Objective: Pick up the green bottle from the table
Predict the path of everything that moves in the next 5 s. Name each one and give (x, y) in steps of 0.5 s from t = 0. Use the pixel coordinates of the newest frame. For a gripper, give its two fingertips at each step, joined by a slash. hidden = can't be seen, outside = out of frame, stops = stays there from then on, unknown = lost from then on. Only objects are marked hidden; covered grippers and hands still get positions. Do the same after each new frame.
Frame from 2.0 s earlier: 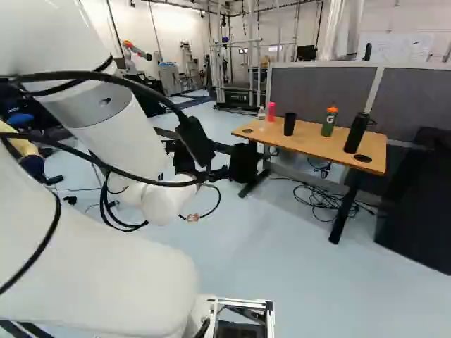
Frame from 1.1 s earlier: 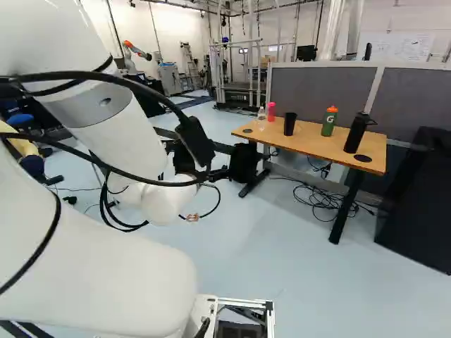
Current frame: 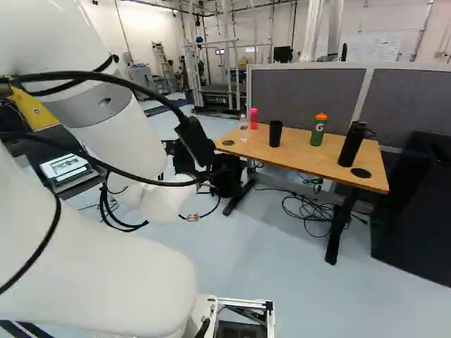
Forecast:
green bottle with orange cap: (319, 130) (287, 131) (254, 134) (228, 139) (216, 144) stops
black robot gripper: (182, 156)/(216, 156) (182, 156)/(216, 156) (182, 156)/(216, 156) (182, 156)/(216, 156) (183, 154)/(216, 154) (185, 147)/(216, 147) (187, 141)/(216, 141) (190, 134)/(216, 134) (194, 130)/(219, 130) (198, 129)/(220, 129) (201, 131)/(222, 131)

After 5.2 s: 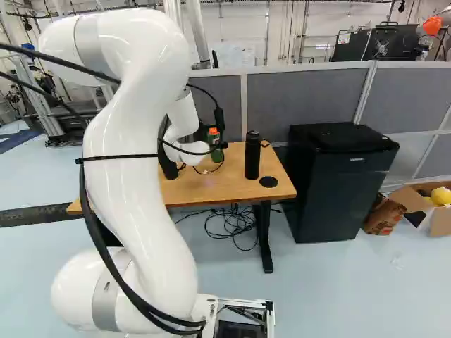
green bottle with orange cap: (216, 145) (216, 145) (216, 145) (216, 145) (216, 143) (215, 140) (213, 139) (211, 140) (209, 142) (208, 147) (206, 155)
black robot gripper: (202, 131)/(223, 131) (205, 134)/(223, 134) (207, 138)/(223, 138) (209, 140)/(223, 140) (208, 137)/(223, 137) (207, 134)/(222, 134) (204, 132)/(220, 132) (201, 133)/(219, 133) (200, 135)/(218, 135) (198, 140)/(217, 140) (195, 147)/(215, 147)

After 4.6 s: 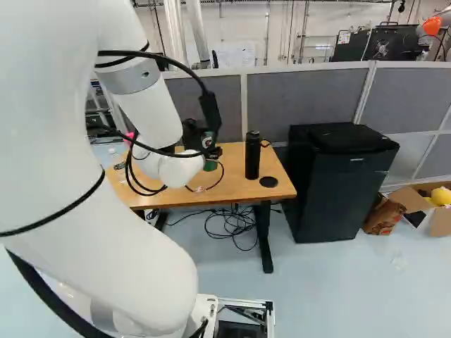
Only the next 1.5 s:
green bottle with orange cap: (208, 149) (205, 157) (204, 164) (203, 165)
black robot gripper: (197, 141)/(216, 141) (194, 149)/(214, 149) (191, 155)/(213, 155) (190, 156)/(213, 156)

